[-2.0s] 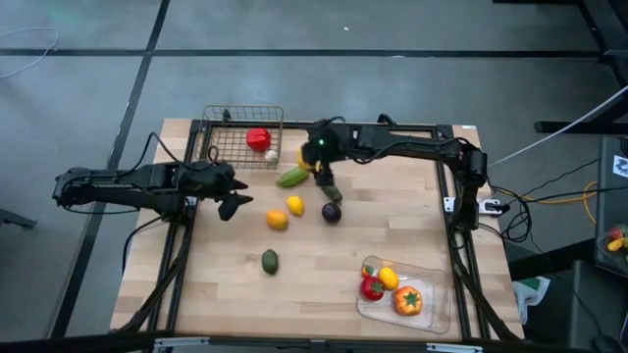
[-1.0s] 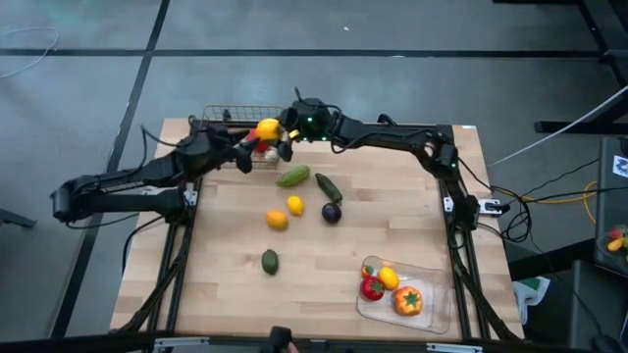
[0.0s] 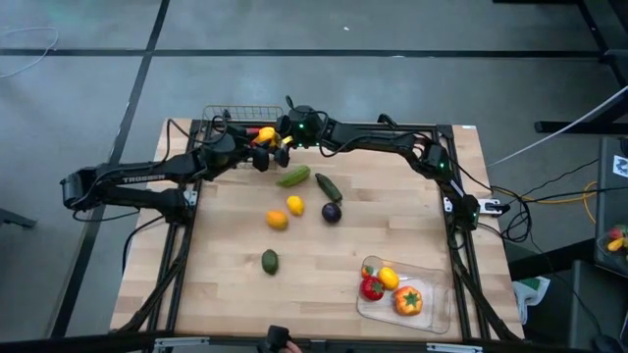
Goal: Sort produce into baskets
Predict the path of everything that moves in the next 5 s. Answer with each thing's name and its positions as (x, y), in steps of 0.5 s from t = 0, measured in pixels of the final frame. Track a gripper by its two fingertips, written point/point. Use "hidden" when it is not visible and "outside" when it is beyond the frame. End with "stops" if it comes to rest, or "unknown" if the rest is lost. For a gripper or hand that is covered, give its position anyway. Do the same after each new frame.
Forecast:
yellow bell pepper: (266, 136) (251, 139) (224, 140) (221, 141) (223, 144) stops
orange mango: (277, 220) (277, 220) (277, 220) (277, 220) (277, 220) (277, 220) (277, 220) (278, 220) (282, 219) (285, 221) (292, 223)
robot's left gripper: (260, 134)/(271, 140) (259, 137)/(270, 143) (256, 140)/(267, 147) (263, 138)/(274, 147) (279, 164)/(285, 178) (275, 198)/(276, 214) (277, 211)/(275, 226) (277, 213)/(275, 228) (280, 212)/(278, 226) (282, 216)/(283, 228) (290, 219)/(292, 230)
robot's right gripper: (264, 146)/(270, 129) (264, 148)/(271, 128) (265, 148)/(272, 129) (285, 142)/(290, 120) (327, 152)/(329, 128) (341, 202)/(336, 176) (339, 217)/(334, 192) (335, 218)/(331, 193) (341, 218)/(336, 194) (357, 215)/(353, 189) (346, 233)/(343, 208)

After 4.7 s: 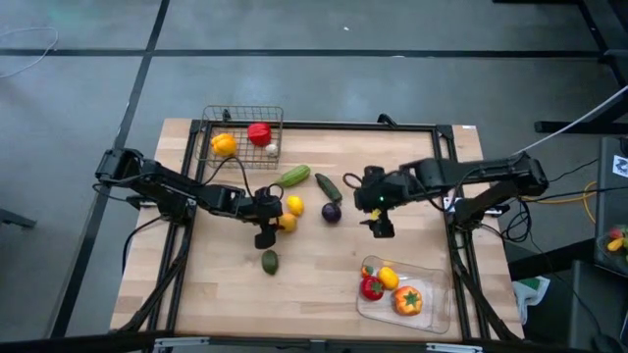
orange mango: (286, 222) (296, 224) (306, 226) (310, 227) (311, 227) (311, 227) (311, 227) hidden hidden hidden hidden
robot's left gripper: (283, 217)/(284, 228) (296, 221)/(298, 231) (304, 221)/(305, 231) (307, 221)/(307, 231) (308, 221)/(308, 230) (308, 221)/(308, 230) (308, 221)/(308, 230) (307, 219)/(308, 232) (307, 219)/(307, 232) (304, 221)/(305, 234) (303, 221)/(303, 234)
robot's right gripper: (360, 222)/(357, 196) (336, 235)/(334, 210) (321, 240)/(314, 215) (318, 239)/(310, 215) (316, 241)/(309, 217) (312, 235)/(308, 219) (312, 234)/(308, 218) (332, 243)/(325, 228) (373, 283)/(367, 266) (398, 314)/(388, 294) (397, 317)/(387, 296)

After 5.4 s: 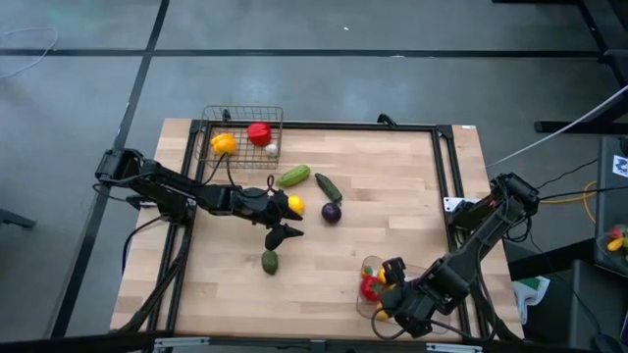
green avocado: (270, 262) (270, 262) (270, 262) (270, 262) (271, 262) (278, 264) (295, 268) (311, 259) (316, 257) (320, 258) (320, 260)
robot's left gripper: (303, 221)/(303, 234) (291, 238)/(289, 252) (264, 257)/(271, 265) (254, 261)/(267, 267) (260, 258)/(273, 263) (266, 261)/(279, 265) (288, 265)/(295, 270) (312, 255)/(316, 260) (317, 251)/(318, 261) (323, 250)/(320, 261) (321, 256)/(317, 269)
robot's right gripper: (393, 314)/(383, 288) (394, 315)/(383, 288) (393, 315)/(383, 288) (394, 314)/(383, 287) (395, 314)/(383, 287) (395, 313)/(384, 286) (383, 298)/(372, 273) (349, 273)/(338, 249) (329, 269)/(318, 243) (325, 270)/(312, 245) (327, 271)/(313, 247)

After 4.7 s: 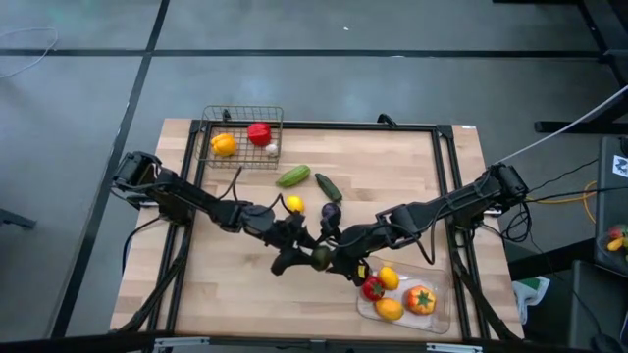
green avocado: (321, 258) (320, 261) (319, 263) (319, 263) (323, 261) (339, 259) (373, 272) (394, 284) (398, 287) stops
robot's left gripper: (323, 252)/(319, 264) (322, 255)/(317, 268) (322, 256)/(317, 268) (323, 252)/(319, 267) (322, 250)/(319, 266) (322, 250)/(318, 267) (321, 250)/(317, 267) (321, 250)/(317, 267) (321, 249)/(317, 267) (328, 228)/(328, 245) (309, 198)/(318, 209)
robot's right gripper: (325, 270)/(312, 245) (326, 271)/(314, 249) (324, 268)/(314, 252) (324, 268)/(314, 252) (326, 268)/(316, 252) (342, 264)/(332, 248) (379, 281)/(370, 265) (407, 294)/(399, 277) (407, 295)/(399, 276) (410, 298)/(398, 271) (414, 293)/(403, 267)

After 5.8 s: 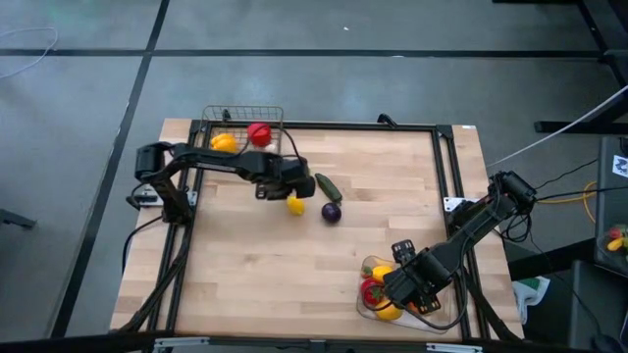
yellow lemon: (295, 205) (295, 205) (296, 206) (302, 210) (332, 221) (346, 237) (347, 251) (346, 255) (346, 255) (346, 255) hidden
robot's left gripper: (287, 198)/(302, 197) (287, 202)/(302, 199) (289, 207)/(304, 204) (294, 207)/(307, 207) (335, 220)/(343, 222) (351, 237)/(352, 245) (352, 246)/(349, 258) (351, 251)/(348, 264) (351, 252)/(347, 265) (351, 249)/(349, 264) (347, 248)/(346, 264)
robot's right gripper: (414, 294)/(403, 267) (413, 294)/(402, 267) (413, 293)/(401, 267) (409, 284)/(396, 259) (396, 245)/(392, 217) (377, 249)/(372, 222) (357, 266)/(345, 240) (351, 270)/(338, 245) (349, 266)/(340, 249) (349, 265)/(341, 250) (369, 264)/(361, 249)

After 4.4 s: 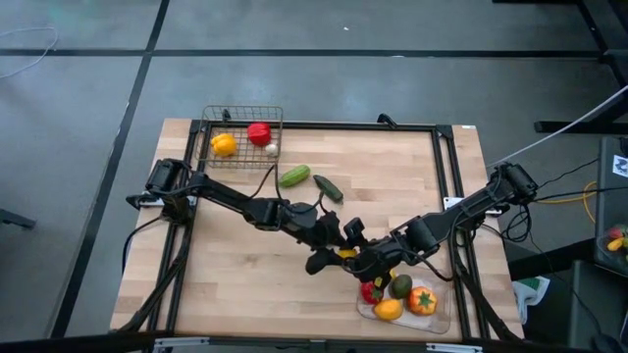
yellow lemon: (346, 255) hidden hidden hidden hidden hidden (371, 271) stops
robot's left gripper: (351, 250)/(349, 264) (349, 247)/(347, 264) (346, 248)/(344, 264) (346, 248)/(344, 264) (346, 246)/(345, 262) (346, 245)/(345, 262) (347, 240)/(347, 257) (343, 226)/(347, 243) (331, 220)/(336, 236) stops
robot's right gripper: (349, 265)/(341, 250) (361, 263)/(353, 248) (392, 283)/(385, 267) (398, 288)/(390, 272) (389, 277)/(384, 261) (390, 279)/(385, 262) (393, 281)/(385, 254) (393, 269)/(384, 240) (386, 262)/(379, 233) (385, 264)/(377, 235) (374, 271)/(367, 241)

